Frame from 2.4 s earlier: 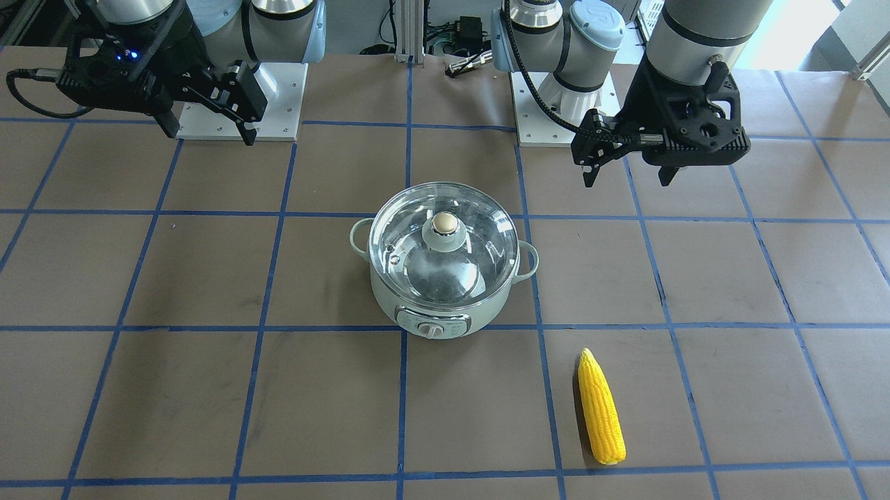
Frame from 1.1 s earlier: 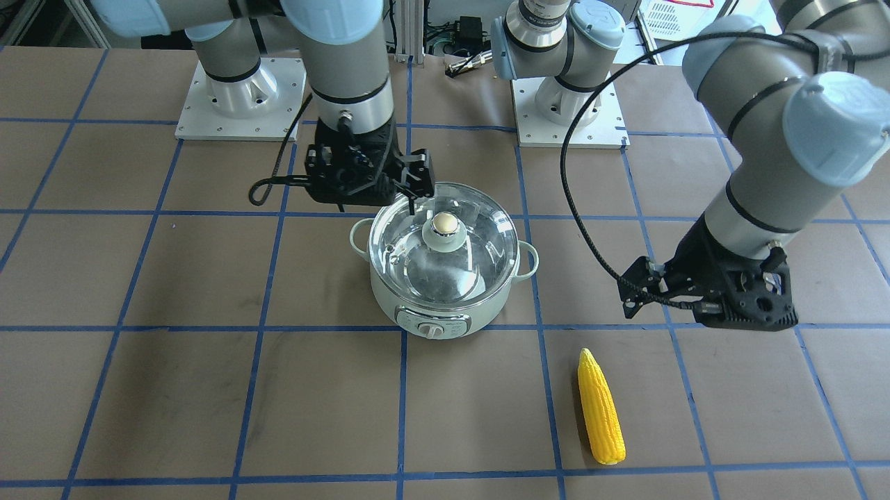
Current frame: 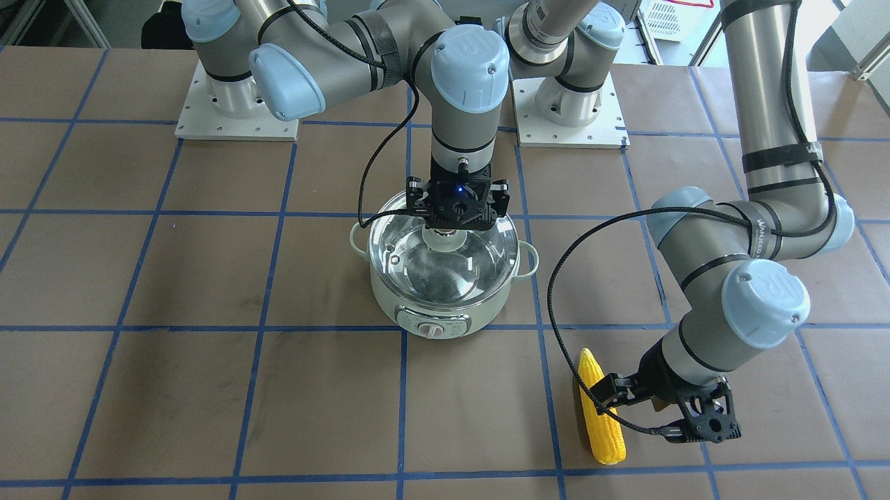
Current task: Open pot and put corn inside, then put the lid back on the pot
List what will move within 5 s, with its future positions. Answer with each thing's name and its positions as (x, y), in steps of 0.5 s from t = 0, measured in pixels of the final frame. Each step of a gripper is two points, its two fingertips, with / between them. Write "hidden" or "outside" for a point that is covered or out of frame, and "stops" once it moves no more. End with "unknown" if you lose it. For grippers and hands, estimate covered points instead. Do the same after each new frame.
glass pot lid: (444, 242) (444, 242) (443, 242) (440, 240) (378, 212) (278, 167) (263, 159) (257, 155) stops
yellow corn cob: (601, 408) (606, 408) (611, 407) (621, 400) (600, 364) (559, 311) (520, 291) (482, 275) (444, 260) (434, 262) (432, 262)
robot's left gripper: (643, 408)/(593, 414) (629, 408)/(583, 417) (613, 414)/(592, 419) (623, 410)/(601, 415) (622, 377)/(617, 379) (553, 332)/(549, 333) (466, 279)/(463, 279) (451, 258)/(448, 258) (446, 252)/(433, 252) (466, 242)/(417, 243) (495, 246)/(440, 249)
robot's right gripper: (475, 234)/(426, 231) (464, 239)/(424, 236) (460, 239)/(428, 235) (457, 234)/(426, 232) (399, 191)/(364, 187) (287, 146)/(250, 141) (265, 137)/(227, 132) stops

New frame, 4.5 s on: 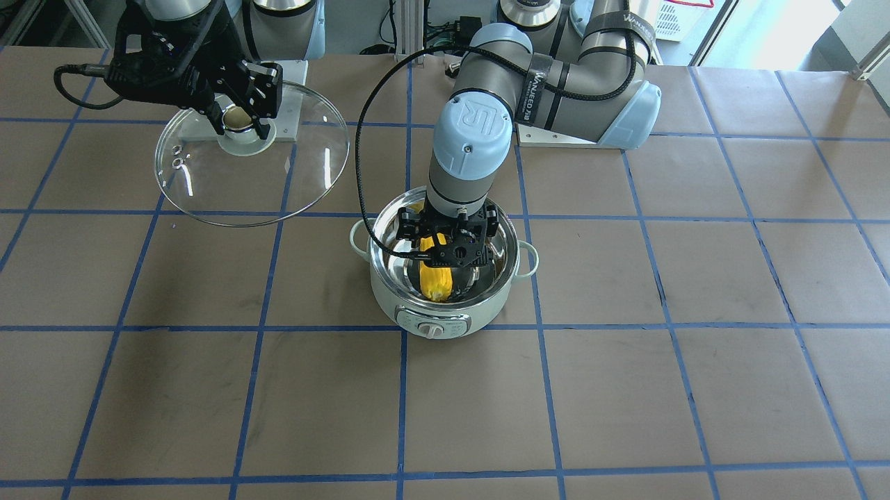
glass pot lid: (252, 151) (252, 151) (272, 160) (338, 187) (404, 215) (444, 234) (444, 238) stops
robot's left gripper: (465, 242)/(417, 244) (493, 245)/(439, 248) (572, 258)/(510, 260) (660, 240)/(590, 244) (674, 223)/(601, 228) (664, 221)/(591, 224) (653, 219)/(581, 221) stops
robot's right gripper: (264, 135)/(226, 130) (264, 134)/(227, 129) (267, 135)/(229, 130) (332, 161)/(296, 156) (447, 207)/(415, 202) (461, 223)/(430, 219) (460, 229)/(430, 225) (457, 234)/(427, 231) stops

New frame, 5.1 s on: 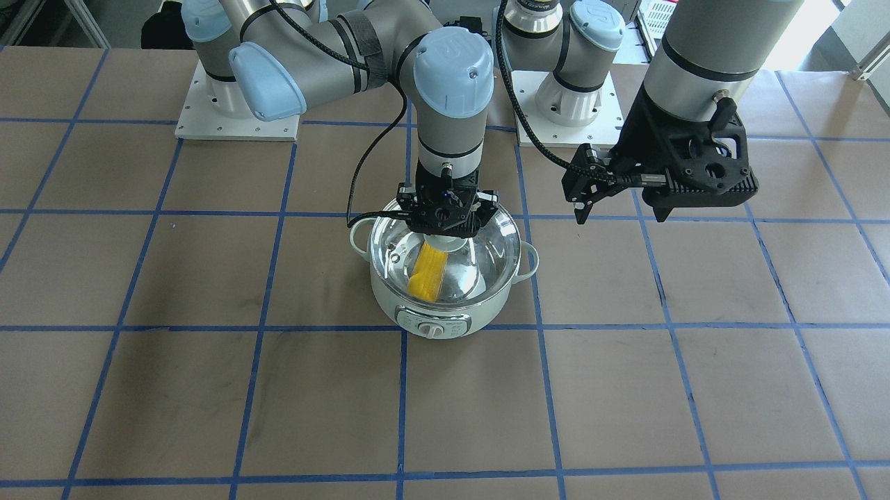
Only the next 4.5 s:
robot's right gripper: (460, 238)/(430, 234) (461, 235)/(431, 232) (464, 234)/(435, 231) (465, 235)/(429, 231) (467, 230)/(414, 226) (359, 180)/(291, 175) (258, 145)/(186, 137) (249, 142)/(177, 133) stops

